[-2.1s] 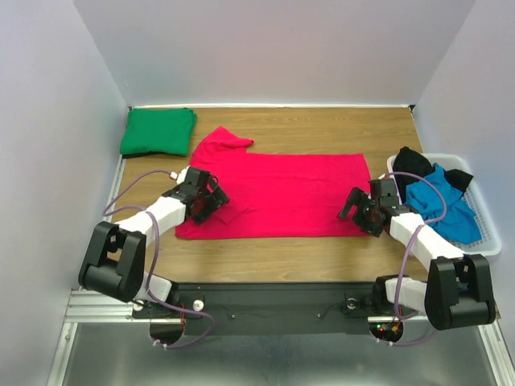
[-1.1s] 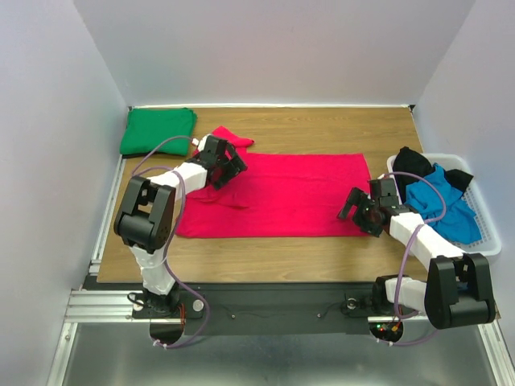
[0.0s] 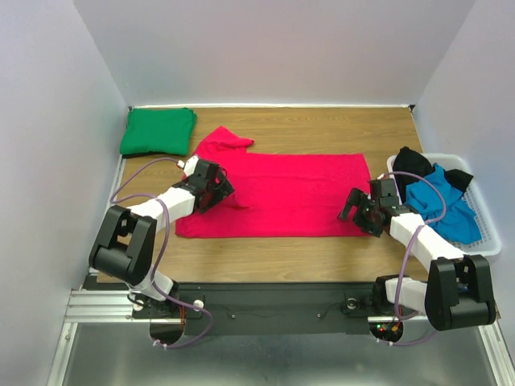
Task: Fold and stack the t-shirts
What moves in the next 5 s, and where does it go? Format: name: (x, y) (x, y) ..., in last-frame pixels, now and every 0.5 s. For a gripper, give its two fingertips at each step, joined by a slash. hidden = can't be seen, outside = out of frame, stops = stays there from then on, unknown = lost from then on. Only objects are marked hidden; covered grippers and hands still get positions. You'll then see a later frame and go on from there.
red t-shirt: (274, 191) (274, 191) (274, 191) (274, 191) (272, 199) (271, 207) stops
left gripper: (233, 191)/(203, 212) (243, 164)/(214, 184) (234, 169)/(205, 188) (229, 189)/(198, 210) (222, 198)/(192, 220) (218, 170)/(187, 191) (233, 122)/(209, 127) (224, 142)/(206, 145) (220, 145)/(210, 148) (218, 145)/(210, 148) (215, 146)/(208, 148)
right gripper: (340, 218)/(376, 236) (340, 218)/(376, 236) (341, 210)/(376, 227) (330, 207)/(366, 220) (330, 211)/(365, 226) (333, 196)/(369, 213) (332, 183)/(368, 196) (332, 185)/(369, 198) (332, 181)/(368, 193) (334, 168)/(367, 180) (337, 156)/(366, 167)

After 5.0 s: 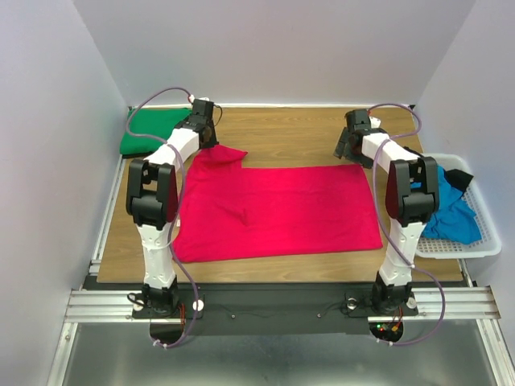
red t-shirt: (271, 208) (271, 209) (271, 209) (272, 210) (275, 216) (275, 221) (275, 223) (275, 225) (276, 226) (276, 226) (278, 229)
left gripper: (215, 146)/(208, 148) (214, 153)/(208, 155) (215, 150)/(208, 153) (212, 160)/(205, 163) (206, 188)/(201, 191) (197, 203)/(192, 207) (192, 215)/(187, 220) (192, 217)/(182, 231) (194, 212)/(174, 248) (219, 203)/(191, 233) (231, 228)/(199, 254)
right gripper: (337, 156)/(366, 167) (338, 161)/(362, 170) (345, 165)/(358, 168) (348, 170)/(357, 173) (354, 178)/(362, 181) (357, 184)/(366, 189) (359, 187)/(367, 192) (356, 191)/(372, 198) (348, 191)/(381, 204) (332, 192)/(369, 203) (331, 194)/(367, 205)

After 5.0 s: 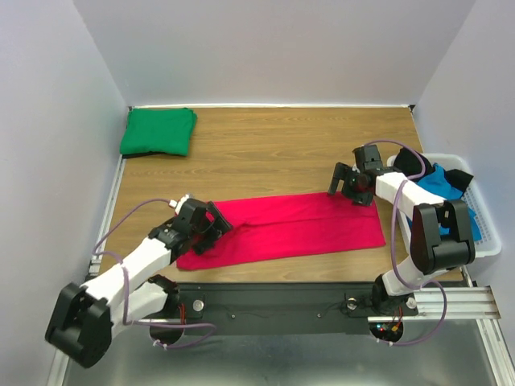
red t-shirt: (278, 229) (278, 231) (278, 231) (278, 231) (278, 231) (279, 226) (283, 202) (276, 201) (268, 203) (263, 199) (263, 199)
left gripper: (231, 228)/(199, 254) (229, 230)/(194, 257) (225, 224)/(191, 250) (224, 220)/(190, 245) (229, 224)/(193, 247) (232, 219)/(197, 240) (243, 160)/(214, 178) (264, 134)/(236, 149) (273, 124)/(244, 140) (265, 118)/(236, 137) (236, 129)/(202, 155)
right gripper: (331, 194)/(367, 205) (331, 194)/(367, 205) (331, 196)/(367, 207) (332, 199)/(368, 209) (332, 199)/(368, 209) (331, 203)/(367, 214) (324, 221)/(360, 231) (287, 256)/(324, 259) (257, 280)/(295, 276) (255, 285)/(290, 279) (271, 286)/(303, 281)

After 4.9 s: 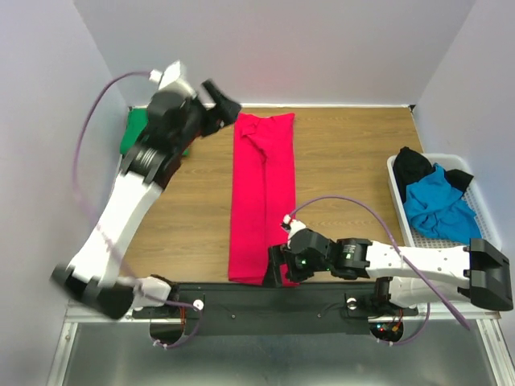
red t-shirt: (263, 199) (263, 199) (263, 199) (263, 199) (263, 197) (263, 180) (263, 172) (263, 166) stops
left gripper: (237, 109)/(204, 135) (226, 248)/(190, 269) (232, 262)/(204, 275) (232, 271)/(220, 275) (236, 261)/(229, 265) (246, 221)/(239, 226) (242, 193)/(237, 197) (238, 167)/(233, 172) (239, 161)/(232, 167) (244, 155)/(215, 169) (236, 190)/(203, 206)
right gripper: (267, 285)/(299, 281) (290, 288)/(320, 284) (289, 284)/(314, 283) (293, 283)/(306, 283) (289, 270)/(297, 272) (286, 228)/(293, 233) (286, 196)/(292, 201) (286, 169)/(292, 173) (287, 164)/(295, 168) (283, 164)/(308, 169) (287, 193)/(322, 198)

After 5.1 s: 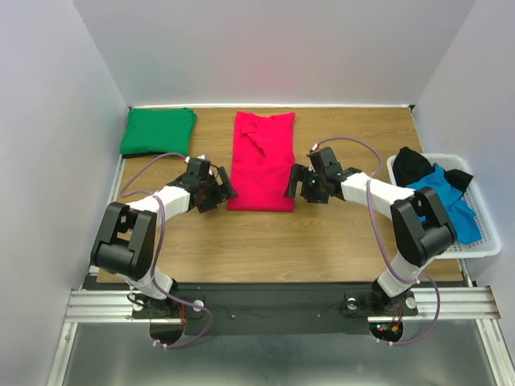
red t-shirt: (262, 163) (262, 163) (262, 163) (262, 163) (263, 176) (260, 184) (257, 173) (257, 168) (257, 160) stops
left gripper: (235, 195)/(201, 211) (237, 198)/(214, 208) (236, 202)/(215, 212) (235, 205)/(217, 214) (237, 222)/(229, 226) (234, 217)/(229, 221) (225, 172)/(221, 177) (226, 144)/(222, 149) (235, 129)/(227, 135) (244, 122)/(214, 138) (238, 141)/(214, 150)
right gripper: (287, 197)/(323, 202) (286, 203)/(312, 208) (285, 205)/(309, 211) (286, 207)/(307, 213) (294, 220)/(305, 223) (299, 210)/(306, 214) (286, 167)/(293, 171) (287, 147)/(292, 150) (289, 138)/(298, 143) (287, 134)/(316, 145) (297, 150)/(330, 162)

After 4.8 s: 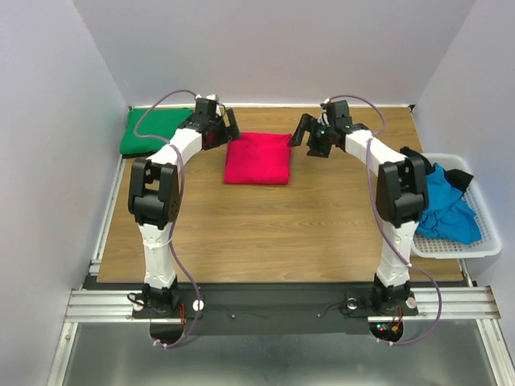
red t-shirt: (257, 158) (258, 157) (250, 156) (215, 138) (190, 121) (185, 117) (183, 111) (180, 110) (173, 119) (167, 123) (166, 123)
left gripper: (237, 138)/(208, 149) (239, 145)/(222, 152) (236, 148)/(227, 152) (213, 113)/(205, 112) (194, 85)/(186, 82) (192, 80)/(183, 77) (187, 74)/(179, 71) (177, 74)/(169, 72) (164, 85)/(156, 83) (156, 104)/(123, 105) (170, 100)/(121, 110)
right gripper: (291, 145)/(323, 156) (306, 159)/(341, 171) (320, 175)/(354, 188) (326, 187)/(358, 198) (327, 190)/(359, 200) (328, 191)/(359, 200) (329, 191)/(359, 200) (330, 191)/(360, 200) stops

